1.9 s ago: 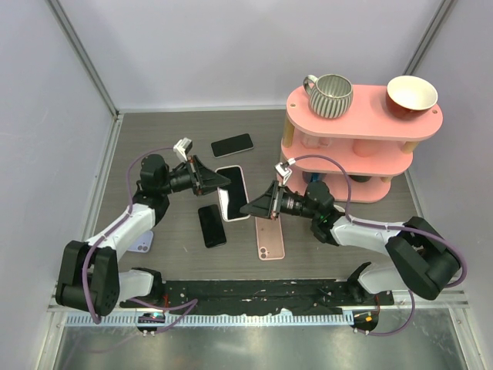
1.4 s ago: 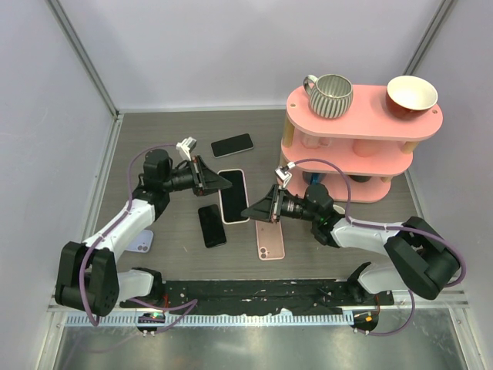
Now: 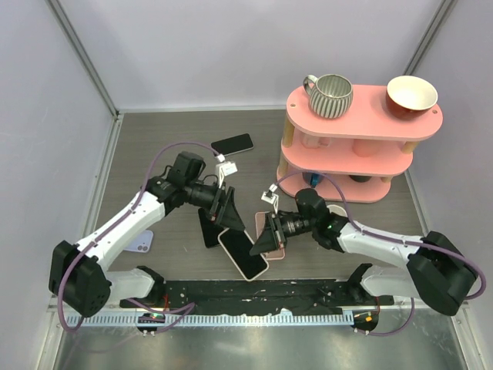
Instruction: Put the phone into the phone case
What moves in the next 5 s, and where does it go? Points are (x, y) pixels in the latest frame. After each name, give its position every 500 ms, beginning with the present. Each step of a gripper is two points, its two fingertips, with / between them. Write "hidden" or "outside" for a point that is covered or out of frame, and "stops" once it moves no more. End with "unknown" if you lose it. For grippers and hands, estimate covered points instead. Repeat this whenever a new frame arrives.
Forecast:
phone in cream case: (243, 254) (245, 251) (204, 195) (164, 191) (160, 195) (164, 200) (167, 204) stops
lavender phone case: (133, 240) (133, 240) (133, 240) (133, 240) (133, 240) (133, 240) (133, 240) (133, 240) (133, 240) (129, 240) (136, 228)
robot's left gripper: (239, 222)/(245, 228) (247, 241)/(248, 242) (203, 185)/(205, 184) (161, 186)/(162, 183) (158, 191)/(159, 188) (158, 213)/(161, 200) (147, 230)/(153, 204) (118, 245)/(117, 222) (123, 264)/(122, 244) (123, 254)/(123, 252) (122, 240)/(122, 240)
robot's right gripper: (251, 251)/(252, 250) (254, 251)/(254, 248) (265, 219)/(269, 212) (269, 215)/(275, 211) (266, 214)/(273, 209) (263, 212)/(271, 209) (263, 212)/(271, 209) (262, 215)/(272, 213) (261, 215)/(270, 214) (262, 214)/(271, 213) (255, 214)/(266, 214)

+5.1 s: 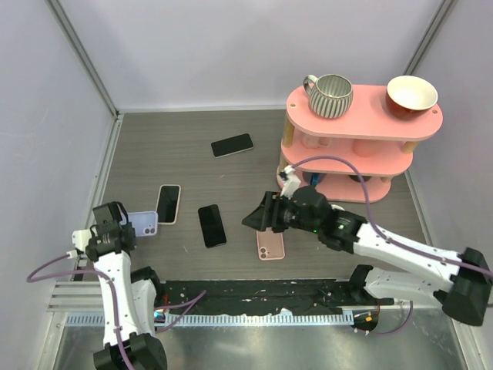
lavender phone case: (138, 224) (171, 216) (175, 213) (179, 210) (181, 205) (191, 200) (217, 209) (230, 227) (235, 232) (193, 196) (152, 189)
robot's left gripper: (130, 237)/(130, 237) (166, 228)/(166, 227) (175, 223)/(175, 223) (176, 221)/(176, 221) (176, 217)/(176, 217) (177, 210)/(177, 208) (182, 197)/(189, 191) (223, 218)/(227, 224) (234, 223)/(234, 223) (185, 182)/(186, 181) (137, 187)/(138, 186)
robot's right gripper: (244, 220)/(256, 220) (204, 211)/(218, 210) (190, 200)/(203, 199) (193, 202)/(207, 201) (196, 202)/(211, 201) (197, 203)/(198, 203) (239, 199)/(241, 197) (251, 227)/(252, 224) (253, 224)/(257, 216) (235, 198)/(256, 190) (207, 218)/(232, 213)

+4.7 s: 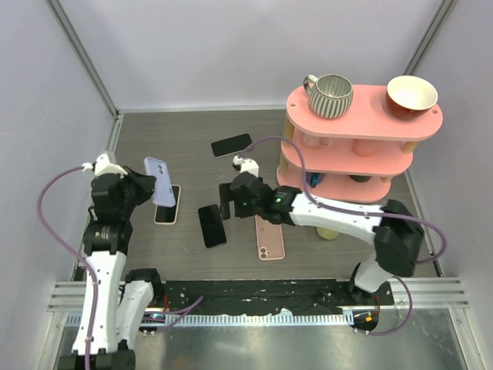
lavender phone case: (160, 182) (145, 195) (139, 201) (139, 201) (143, 201) (182, 205) (210, 222) (217, 225) stops
black phone: (212, 226) (212, 226) (212, 226) (212, 226) (214, 225) (240, 216) (237, 210) (237, 208) (220, 215) (218, 220) (217, 221)
robot's left gripper: (152, 178)/(153, 178) (133, 195)/(134, 195) (129, 198)/(130, 197) (130, 198)/(130, 197) (135, 198)/(135, 197) (172, 200)/(173, 200) (202, 218)/(203, 218) (184, 228)/(197, 211) (150, 217)/(167, 195) (144, 224)/(160, 201) (146, 225)/(161, 202)
robot's right gripper: (222, 210)/(246, 205) (200, 225)/(224, 219) (199, 228)/(222, 220) (201, 229)/(224, 219) (204, 228)/(224, 220) (231, 220)/(251, 214) (227, 212)/(248, 207) (226, 210)/(248, 207) (210, 217)/(231, 214) (208, 221)/(229, 218) (208, 222)/(229, 220)

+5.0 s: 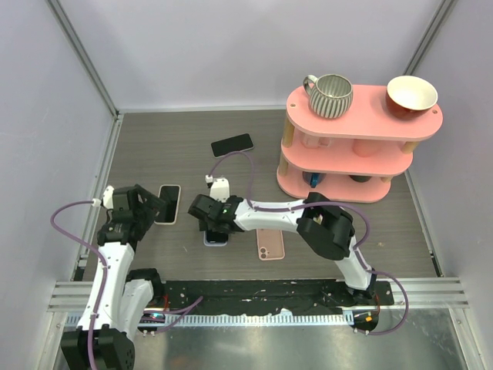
robot's left gripper: (146, 225)/(161, 202) (147, 226)/(162, 203) (147, 225)/(162, 202) (150, 225)/(165, 203) (164, 217)/(178, 199) (186, 222)/(194, 211) (198, 226)/(201, 222) (191, 221)/(198, 215) (197, 222)/(203, 217) (200, 220)/(205, 217) (199, 219)/(206, 213)
robot's right gripper: (208, 222)/(229, 220) (205, 222)/(226, 220) (205, 223)/(226, 220) (204, 221)/(227, 219) (205, 220)/(229, 218) (220, 210)/(238, 209) (219, 213)/(233, 212) (224, 216)/(228, 215) (226, 216)/(231, 216) (224, 220)/(237, 219) (224, 221)/(237, 220)

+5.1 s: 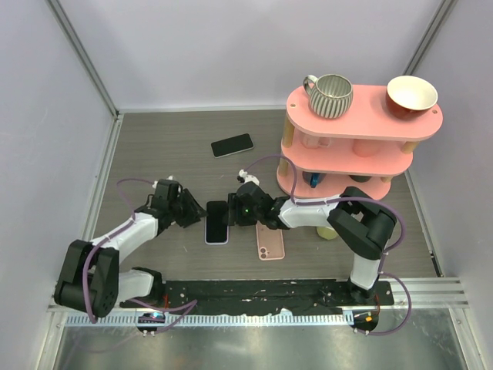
lavender phone case: (217, 223) (219, 221) (222, 220) (219, 222) (216, 221) (224, 222) (229, 222) (228, 217) stops
black phone: (217, 222) (219, 221) (222, 219) (219, 220) (214, 220) (222, 221) (228, 221) (227, 216) stops
robot's left gripper: (200, 218)/(206, 213) (206, 217)/(207, 216) (209, 217)/(210, 216) (208, 219)/(209, 218) (210, 228)/(211, 227) (211, 227)/(212, 226) (192, 195)/(204, 186) (212, 195)/(217, 188) (217, 192)/(218, 190) stops
robot's right gripper: (224, 221)/(237, 220) (220, 222)/(235, 222) (218, 220)/(234, 220) (216, 221)/(230, 222) (206, 217)/(218, 219) (220, 224)/(224, 224) (230, 223)/(232, 223) (230, 214)/(231, 214) (226, 218)/(226, 218) stops

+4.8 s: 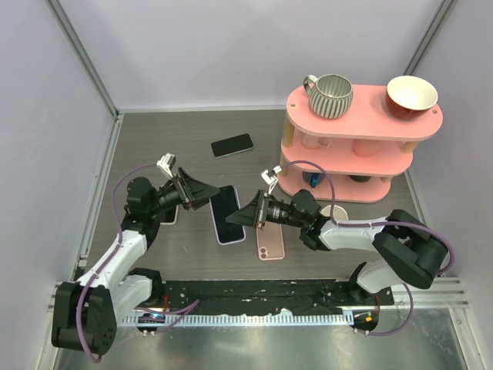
robot's left gripper: (217, 194)/(218, 189) (218, 192)/(218, 190) (214, 194)/(218, 190) (217, 195)/(218, 188) (218, 191)/(218, 191) (216, 197)/(219, 192) (221, 202)/(221, 199) (222, 202)/(222, 201) (222, 206)/(222, 206) stops
robot's right gripper: (227, 218)/(228, 218) (226, 217)/(228, 217) (228, 216)/(228, 216) (228, 217)/(229, 217) (227, 216)/(229, 215) (228, 216)/(228, 216) (226, 212)/(227, 212) (228, 206)/(231, 206) (235, 194)/(239, 194) stops

